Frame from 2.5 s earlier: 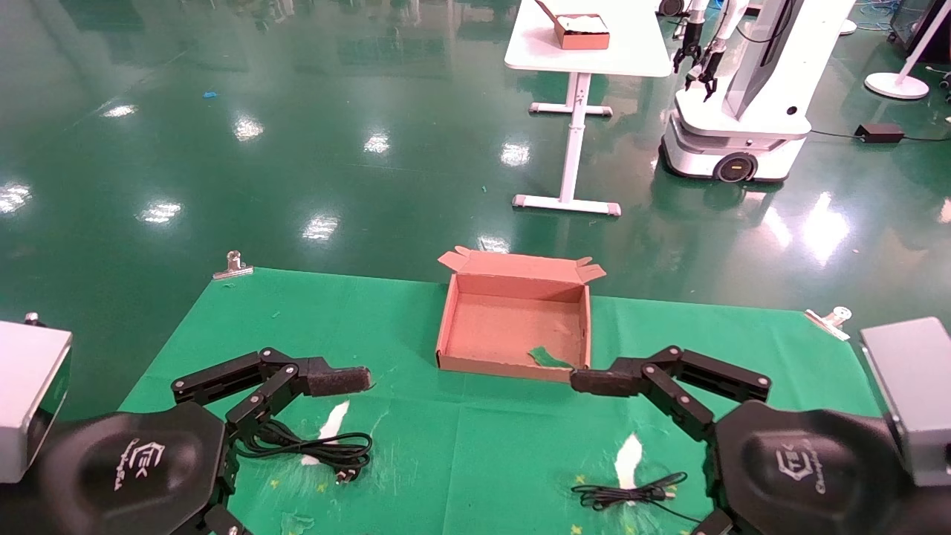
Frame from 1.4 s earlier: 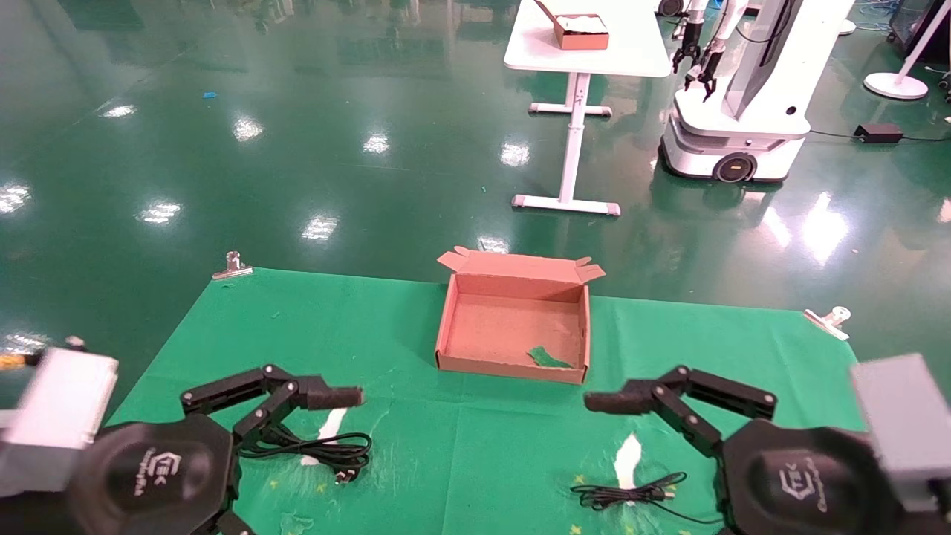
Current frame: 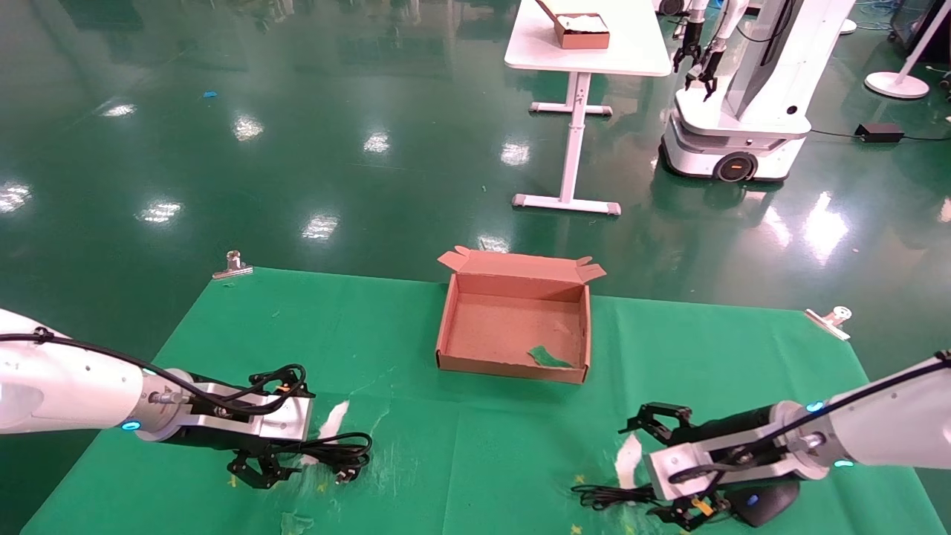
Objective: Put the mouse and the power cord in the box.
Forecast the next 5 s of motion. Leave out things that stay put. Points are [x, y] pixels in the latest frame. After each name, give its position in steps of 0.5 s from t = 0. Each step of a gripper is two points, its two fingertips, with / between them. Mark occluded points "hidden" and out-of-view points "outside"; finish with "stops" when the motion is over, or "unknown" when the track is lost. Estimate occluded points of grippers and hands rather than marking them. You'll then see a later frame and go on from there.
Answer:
black bundled power cord: [305, 447] [305, 447] [305, 447] [305, 447] [312, 440] [307, 390] [373, 273] [419, 208] [418, 208] [477, 246] [522, 268]
black wired mouse: [758, 499] [758, 499] [758, 499] [756, 496] [755, 496] [741, 461] [645, 336] [569, 287] [545, 328] [536, 345] [536, 345]
robot's left gripper: [296, 462]/[311, 405] [285, 468]/[303, 411] [289, 465]/[304, 414] [296, 456]/[306, 423] [301, 446]/[304, 434] [303, 416]/[303, 408] [363, 287]/[361, 280] [429, 188]/[425, 182] [407, 217]/[404, 210] [476, 257]/[473, 250] [513, 285]/[510, 279]
robot's right gripper: [647, 494]/[628, 433] [647, 499]/[628, 439] [643, 495]/[627, 442] [635, 483]/[626, 454] [630, 472]/[627, 464] [645, 406]/[644, 402] [635, 242]/[636, 239] [544, 264]/[544, 261] [544, 286]/[545, 283] [605, 226]/[608, 210] [653, 209]/[662, 164]

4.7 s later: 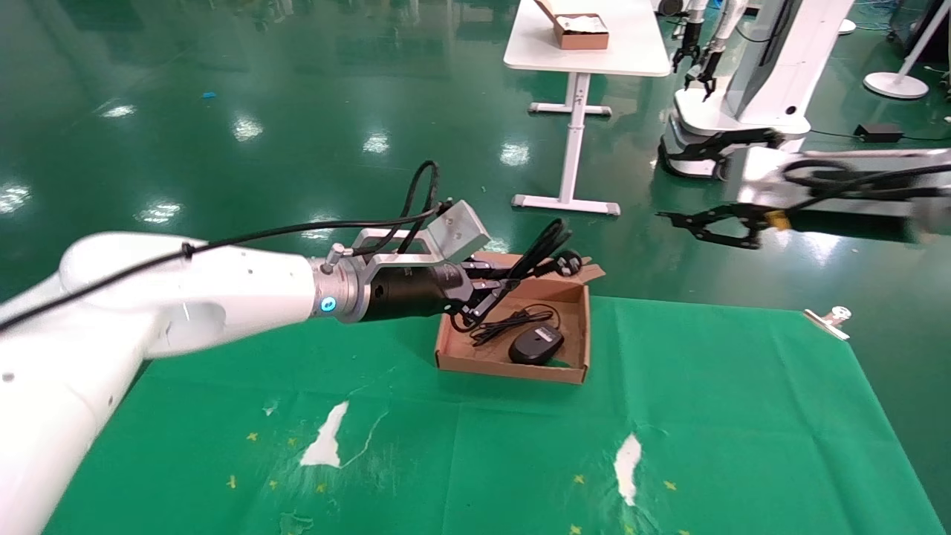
black bundled power cord: [517, 272] [526, 266] [513, 325] stops
robot's left gripper: [499, 277]/[496, 270] [518, 282]/[514, 275] [518, 289]/[512, 278] [514, 322]/[496, 294] [488, 353]/[460, 303] [435, 406]/[412, 328] [364, 521]/[361, 393] outside/[353, 407] outside/[356, 401] stops
robot's right gripper: [637, 207]/[642, 179] [656, 214]/[667, 159] [652, 221]/[667, 155] [629, 235]/[654, 167] [609, 270]/[638, 198] [591, 347]/[616, 262] [580, 497]/[589, 373] [581, 529]/[586, 394] [580, 515]/[587, 385] stops

